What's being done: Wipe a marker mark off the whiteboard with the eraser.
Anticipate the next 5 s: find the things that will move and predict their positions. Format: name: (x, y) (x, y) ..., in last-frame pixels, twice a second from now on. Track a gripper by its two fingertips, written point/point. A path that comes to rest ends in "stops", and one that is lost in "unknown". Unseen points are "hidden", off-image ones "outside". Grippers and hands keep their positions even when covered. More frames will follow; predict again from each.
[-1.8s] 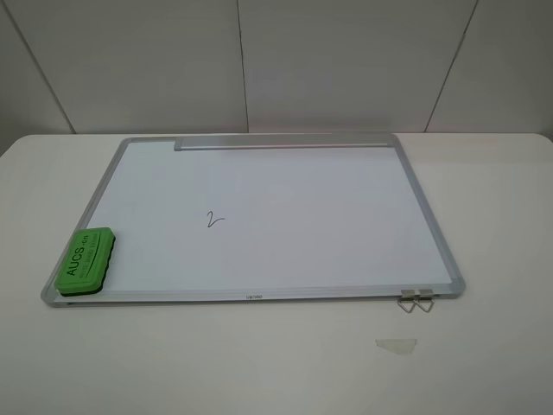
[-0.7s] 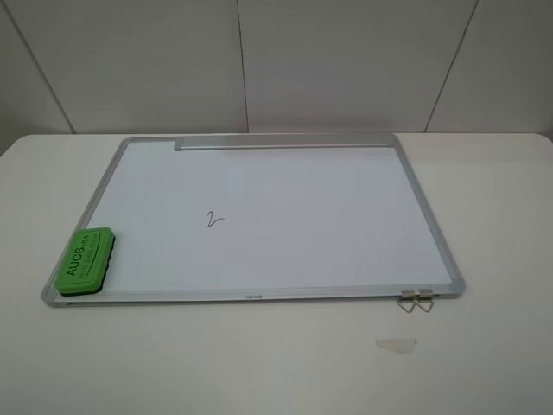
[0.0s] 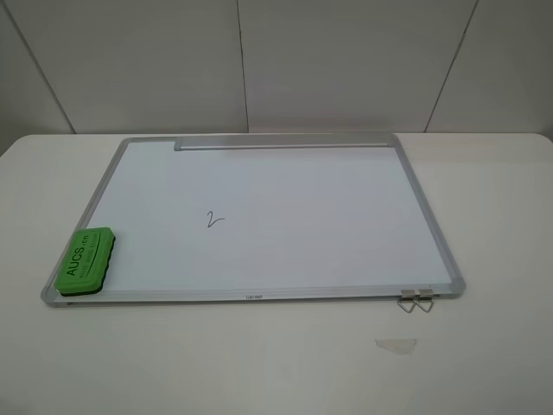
green whiteboard eraser: (85, 261) (85, 261) (85, 261) (85, 261) (85, 261) (84, 260) (83, 252) (82, 245) (80, 195) (151, 162) (183, 175)
black robot gripper: outside (0, 262)/(15, 242) (9, 262)/(59, 243) (33, 266)/(95, 248) (55, 270)/(112, 254) (59, 269)/(116, 254) (58, 261)/(112, 248) (57, 253)/(108, 242) (55, 201)/(106, 193) (129, 162)/(174, 164) (163, 172)/(205, 179)

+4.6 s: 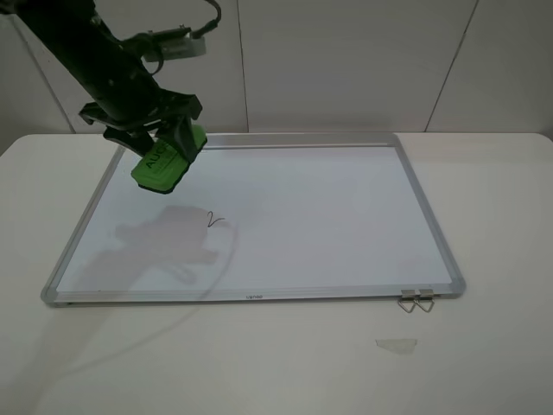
green whiteboard eraser: (169, 158) (187, 179) (204, 200) (221, 221) (190, 206) (196, 208) (237, 224) (229, 216) (212, 209) (207, 207) (204, 205)
black robot gripper: (148, 156)/(192, 161) (167, 176)/(208, 184) (185, 195)/(224, 207) (204, 214)/(240, 230) (173, 198)/(208, 214) (178, 203)/(213, 216) (219, 216)/(253, 233) (211, 208)/(245, 225) (195, 202)/(229, 218) (190, 200)/(224, 215) (187, 199)/(222, 213)

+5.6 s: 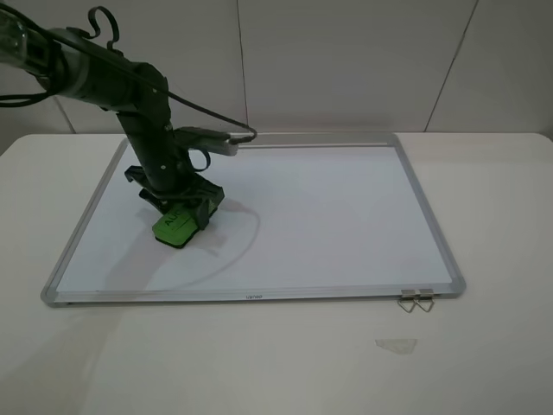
green whiteboard eraser: (185, 221) (108, 176) (74, 224) (81, 251) (84, 251) (84, 260) stops
black robot gripper: (166, 215)/(203, 228) (86, 180)/(135, 182) (51, 229)/(102, 227) (59, 256)/(108, 251) (61, 255)/(110, 251) (60, 262)/(107, 257) (37, 260)/(72, 252) (14, 256)/(35, 247) (0, 254)/(13, 244) outside outside

